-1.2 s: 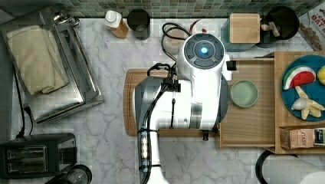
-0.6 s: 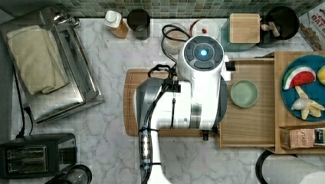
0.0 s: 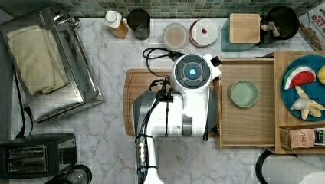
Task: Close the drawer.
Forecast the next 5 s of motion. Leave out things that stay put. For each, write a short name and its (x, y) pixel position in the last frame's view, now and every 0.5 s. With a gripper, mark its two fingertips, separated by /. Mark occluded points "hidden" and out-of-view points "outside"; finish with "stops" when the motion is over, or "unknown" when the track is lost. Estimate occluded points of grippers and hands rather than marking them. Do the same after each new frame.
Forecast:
wooden drawer with black handle: (245, 103) (245, 103) (245, 103) (245, 103) (245, 103) (245, 103) (245, 103) (261, 103) (279, 103) (295, 103) (298, 103)
small green bowl: (244, 94) (244, 94) (244, 94) (244, 94) (244, 94) (244, 94) (244, 94) (259, 94) (268, 94) hidden hidden
gripper: (186, 86)/(182, 85) (184, 87)/(180, 86) (182, 84)/(178, 83) (179, 91)/(175, 91) (182, 94)/(178, 95) (182, 91)/(178, 91) (196, 93)/(192, 93) (218, 98)/(214, 98) (235, 96)/(231, 96) (251, 95)/(247, 95) (254, 95)/(250, 95)

